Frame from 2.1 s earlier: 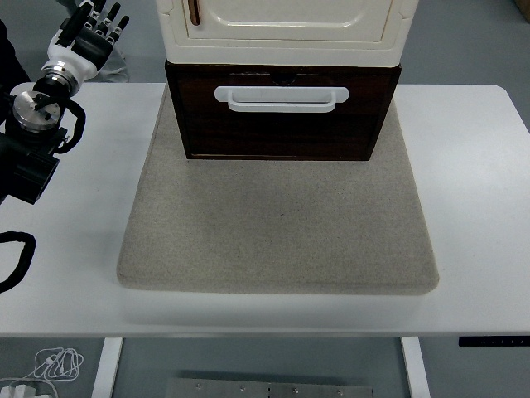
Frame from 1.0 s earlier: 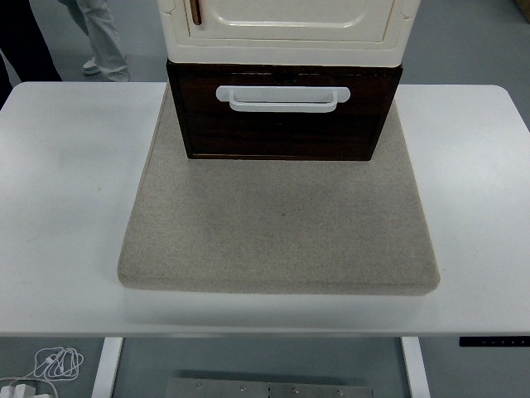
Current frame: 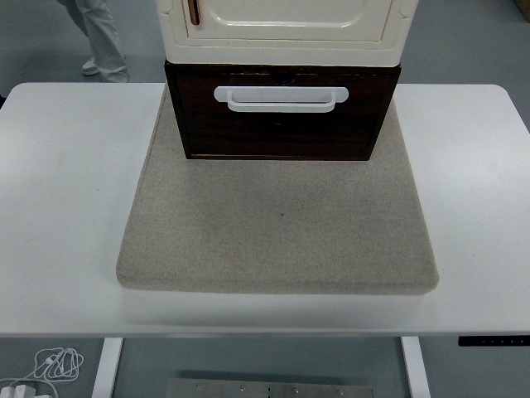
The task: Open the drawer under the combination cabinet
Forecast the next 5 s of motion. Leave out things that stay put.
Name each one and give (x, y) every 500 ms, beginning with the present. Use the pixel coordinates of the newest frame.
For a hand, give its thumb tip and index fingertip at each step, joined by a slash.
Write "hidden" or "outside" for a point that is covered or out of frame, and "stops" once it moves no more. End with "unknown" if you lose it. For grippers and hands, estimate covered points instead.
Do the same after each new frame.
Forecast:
black and white robot hand: outside (252, 43)/(298, 0) (218, 123)/(278, 67) (217, 117)/(272, 67) (231, 122)/(280, 74) (248, 126)/(294, 80) (258, 136)/(303, 89) (261, 146)/(303, 99) (263, 147)/(303, 100) (261, 150)/(300, 105) (259, 154)/(299, 108)

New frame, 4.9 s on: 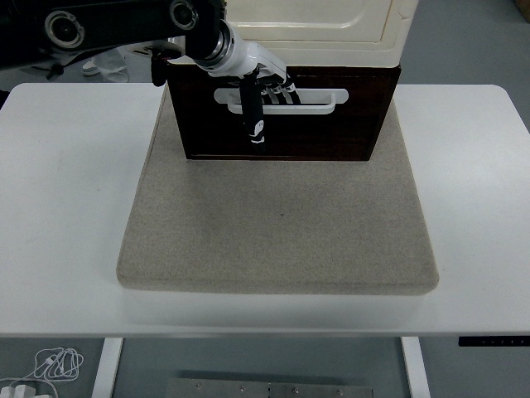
dark wooden drawer with white handle: (282, 95) (283, 99) (283, 102) (283, 105) (284, 109) (284, 113) (283, 114) stops
black and white robot hand: (259, 153)/(299, 107) (261, 159)/(301, 114) (265, 166)/(309, 122) (265, 171)/(311, 127) (266, 179)/(316, 136) (264, 186)/(317, 143) (262, 190)/(318, 148) (257, 195)/(314, 154) (255, 197)/(314, 156) (255, 188)/(315, 145) (245, 175)/(306, 130)

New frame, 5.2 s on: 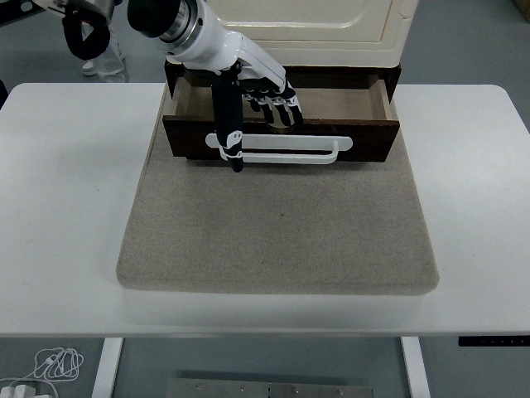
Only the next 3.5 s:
black and white robot hand: (238, 171)/(300, 125) (236, 180)/(299, 136) (251, 168)/(317, 120) (297, 104)/(374, 40) outside outside outside (76, 0)/(96, 0)

